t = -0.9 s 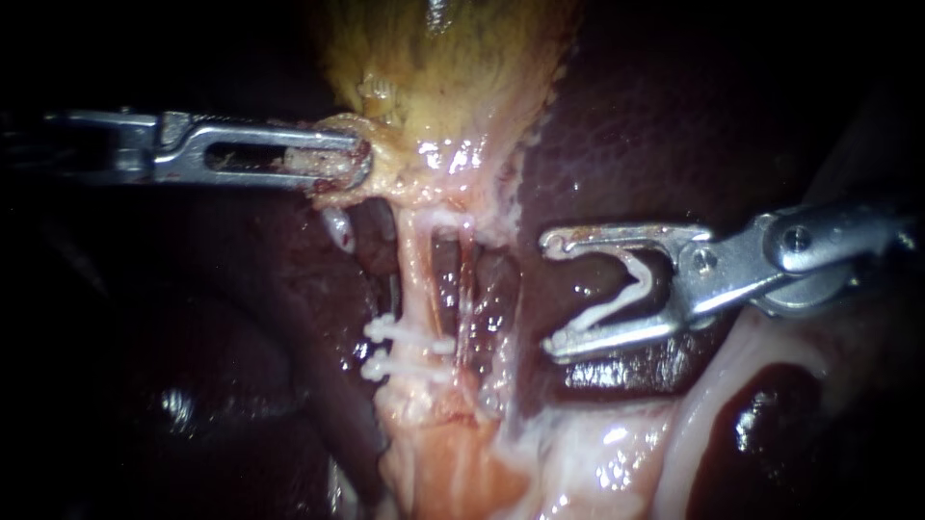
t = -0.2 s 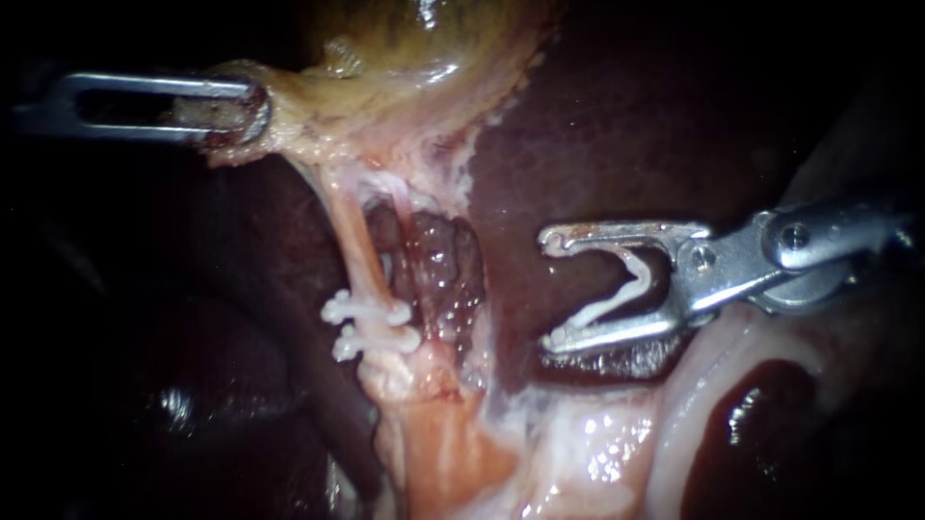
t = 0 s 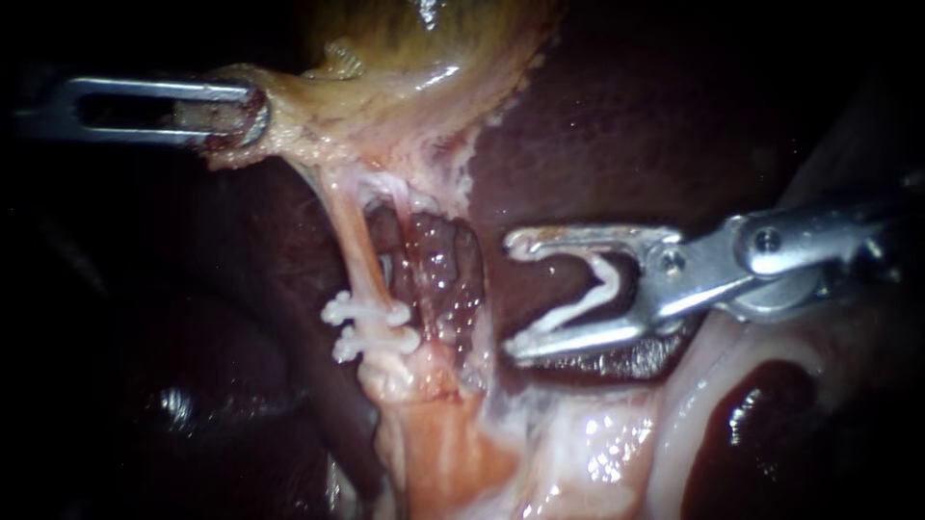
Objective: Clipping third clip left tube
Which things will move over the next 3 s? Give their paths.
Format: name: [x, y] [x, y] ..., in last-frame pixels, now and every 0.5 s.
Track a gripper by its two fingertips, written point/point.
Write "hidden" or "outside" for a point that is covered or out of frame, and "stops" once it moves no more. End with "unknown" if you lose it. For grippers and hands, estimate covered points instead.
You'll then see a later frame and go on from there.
white surgical clip: [568, 286] [441, 276] [419, 261] [374, 259] [330, 256] [321, 251] [316, 243]
right gripper: [507, 243]/[507, 350] [392, 238]/[370, 329] [376, 225]/[356, 303] [325, 224]/[307, 301] [275, 222]/[259, 299] [266, 231]/[253, 280] [259, 232]/[253, 260]

